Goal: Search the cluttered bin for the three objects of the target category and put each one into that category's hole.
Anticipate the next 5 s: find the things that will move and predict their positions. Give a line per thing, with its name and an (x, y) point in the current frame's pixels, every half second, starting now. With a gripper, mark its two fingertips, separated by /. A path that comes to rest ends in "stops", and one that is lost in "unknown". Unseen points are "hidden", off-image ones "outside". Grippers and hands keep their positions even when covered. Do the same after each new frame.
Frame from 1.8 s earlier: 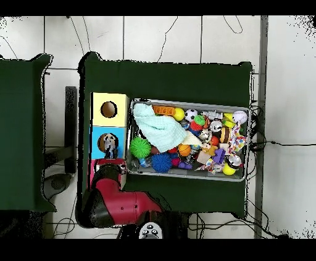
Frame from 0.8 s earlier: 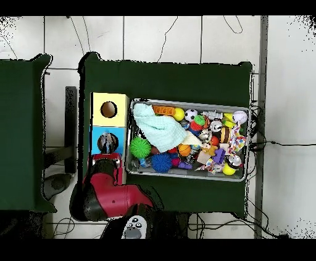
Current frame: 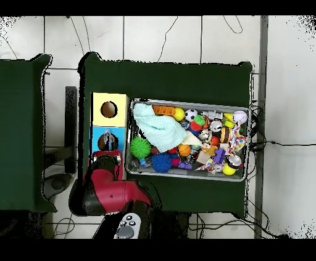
gripper: (114, 142)/(116, 141) (115, 142)/(116, 141) (113, 141)/(118, 141) (112, 142)/(122, 141) (112, 142)/(122, 141) (112, 150)/(122, 149) (108, 163)/(117, 161) (104, 158)/(113, 156) (107, 155)/(117, 154) (113, 156)/(123, 154) (113, 159)/(123, 157)

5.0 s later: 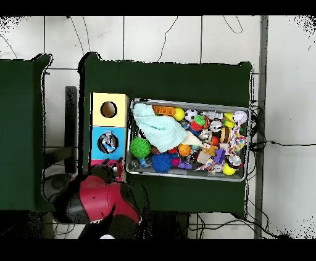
gripper: (113, 159)/(123, 158) (111, 160)/(121, 159) (109, 164)/(118, 162) (110, 165)/(120, 163) (111, 164)/(120, 162) (111, 161)/(120, 160) (105, 161)/(115, 159) (101, 160)/(107, 159) (104, 160)/(104, 160) stops

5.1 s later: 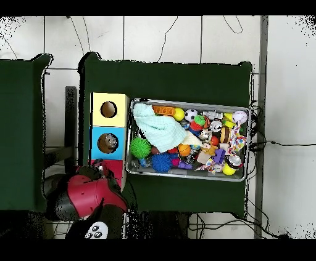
gripper: (102, 159)/(102, 159) (102, 159)/(102, 159) (106, 159)/(106, 159) (115, 157)/(115, 157) (125, 154)/(125, 154) (143, 145)/(143, 145) (150, 149)/(150, 149) (143, 158)/(143, 158) (138, 160)/(139, 160) (147, 153)/(147, 153) (155, 151)/(155, 151)

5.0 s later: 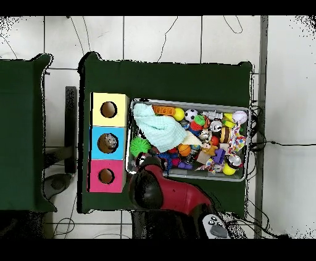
gripper: (155, 151)/(155, 151) (156, 148)/(156, 148) (154, 152)/(154, 152) (155, 150)/(155, 150) (168, 135)/(168, 135) (183, 126)/(183, 126) (186, 121)/(186, 121) (181, 121)/(191, 123) (179, 122)/(189, 124) (174, 127)/(184, 129) (171, 124)/(180, 125)

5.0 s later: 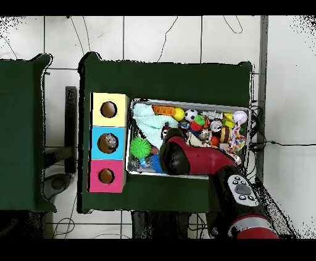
gripper: (171, 123)/(180, 124) (170, 122)/(179, 122) (169, 122)/(179, 122) (175, 124)/(185, 124) (188, 128)/(198, 128) (191, 130)/(200, 130) (186, 132)/(196, 133) (182, 133)/(191, 133) (182, 133)/(191, 133) (182, 132)/(192, 133) (185, 129)/(194, 131)

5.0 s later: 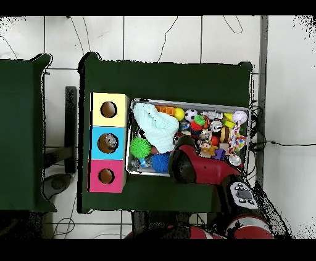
gripper: (183, 130)/(192, 131) (186, 129)/(195, 130) (185, 128)/(195, 129) (185, 127)/(195, 129) (184, 127)/(193, 128) (182, 127)/(192, 129) (181, 129)/(191, 130) (180, 131)/(189, 132) (180, 131)/(189, 132) (183, 133)/(185, 133) (183, 133)/(185, 133)

